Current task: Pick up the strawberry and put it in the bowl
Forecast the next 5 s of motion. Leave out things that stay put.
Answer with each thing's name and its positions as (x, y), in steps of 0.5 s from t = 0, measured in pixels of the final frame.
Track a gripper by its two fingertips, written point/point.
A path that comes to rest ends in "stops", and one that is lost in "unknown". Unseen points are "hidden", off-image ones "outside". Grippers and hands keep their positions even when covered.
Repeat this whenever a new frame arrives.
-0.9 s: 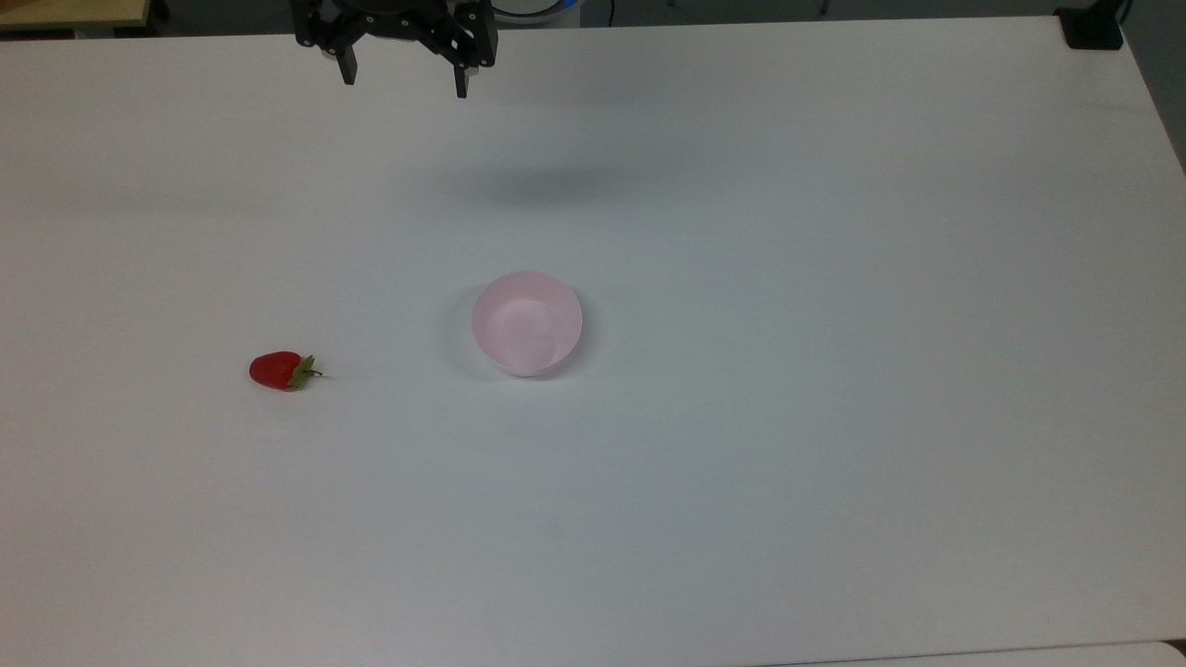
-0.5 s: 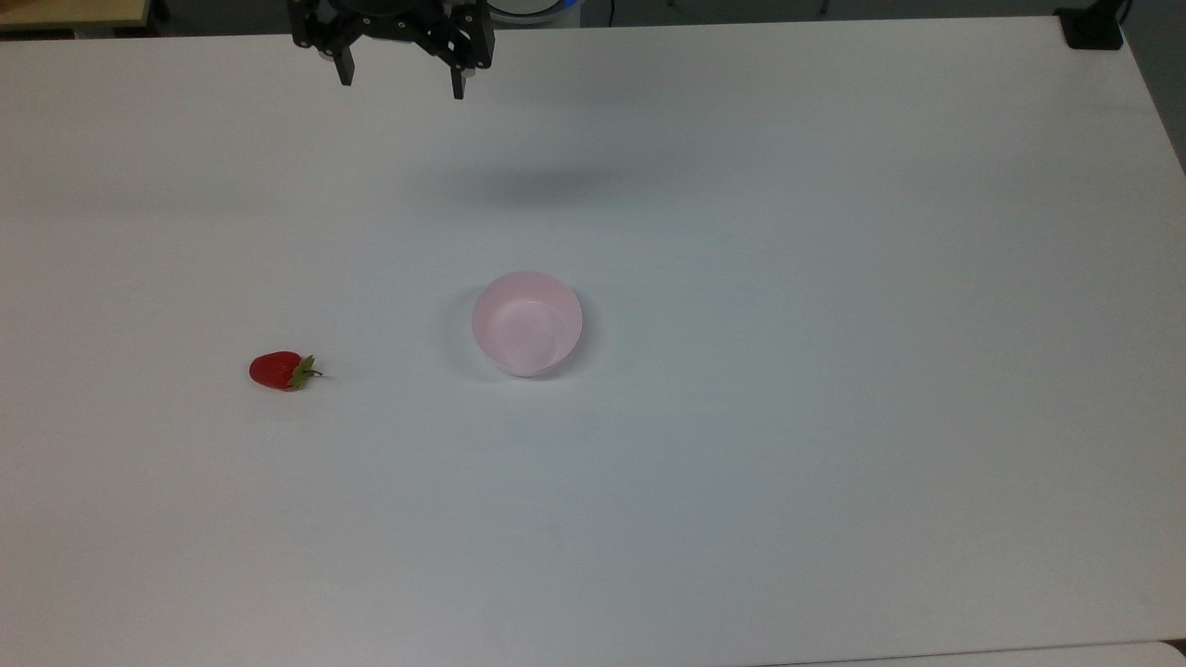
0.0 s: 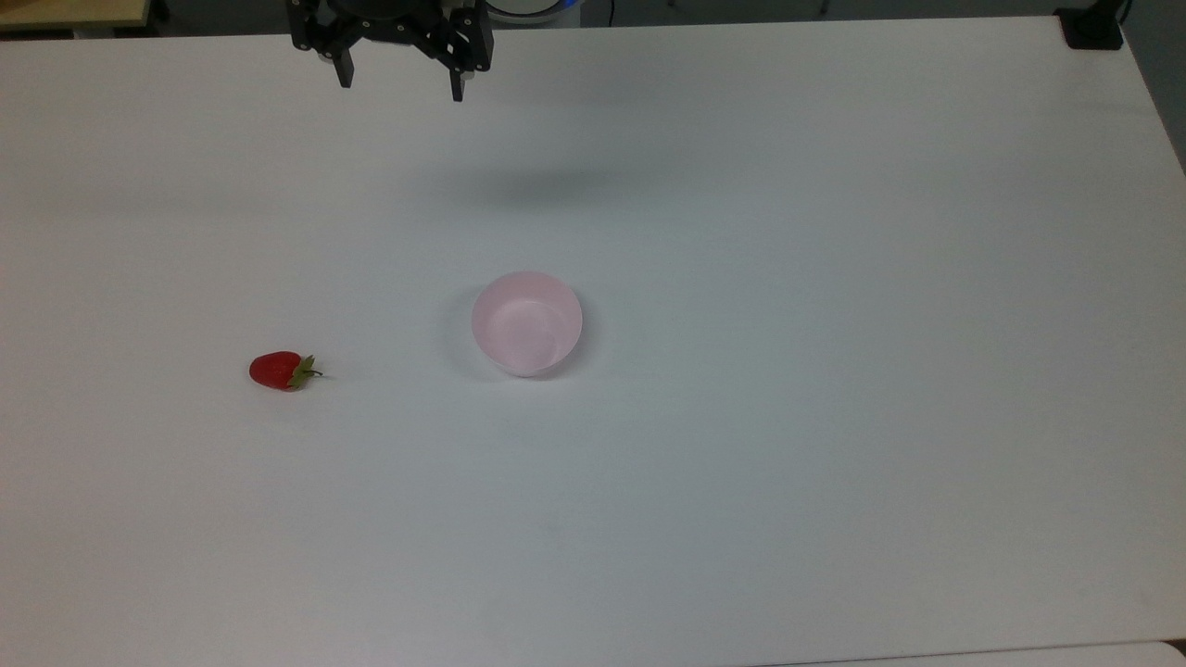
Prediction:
red strawberry: (282, 371) (282, 371) (282, 371) (282, 371) (282, 371) (282, 371) (282, 371) (282, 367) (282, 363) (286, 364) (317, 354)
gripper: (352, 80)/(453, 92) (326, 151)/(424, 165) (257, 255)/(343, 277) (245, 318)/(318, 342) (261, 342)/(319, 371) (265, 330)/(297, 379) (251, 322)/(261, 378) (265, 335)/(275, 386) (271, 353)/(281, 394) (281, 355)/(296, 394) (302, 351)/(317, 380)

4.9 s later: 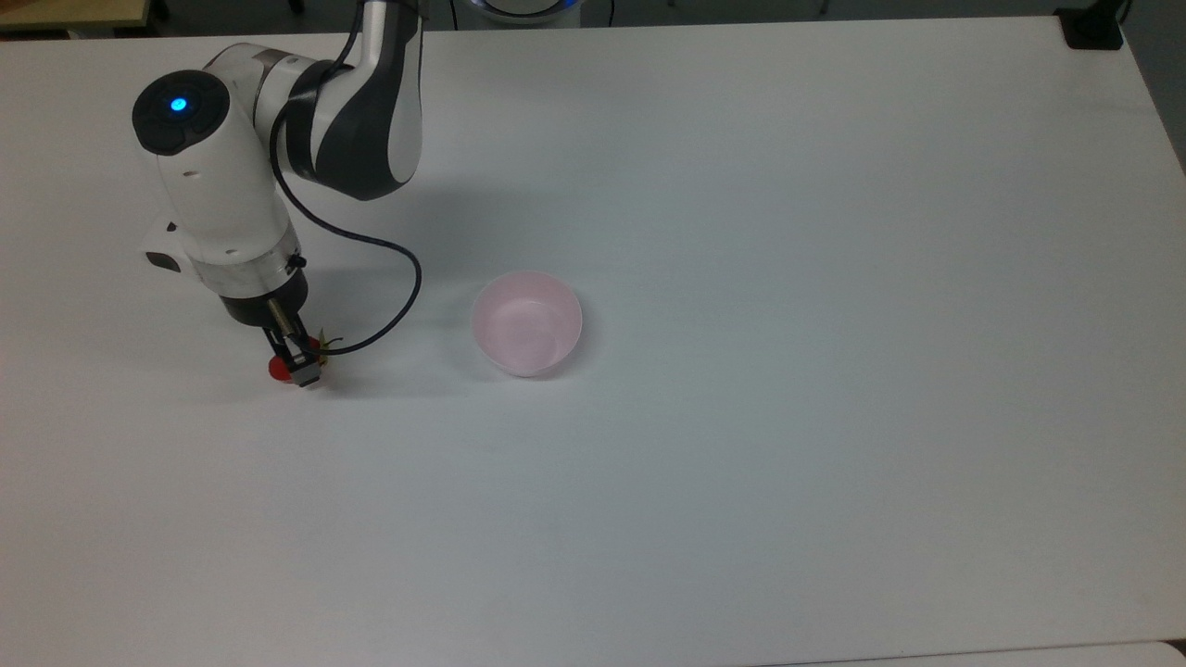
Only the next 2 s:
red strawberry: (296, 359) (425, 324) (497, 315) (507, 319) (506, 327)
gripper: (293, 353)/(307, 382) (414, 316)/(440, 342) (504, 302)/(535, 324) (494, 304)/(536, 332) (480, 289)/(539, 325)

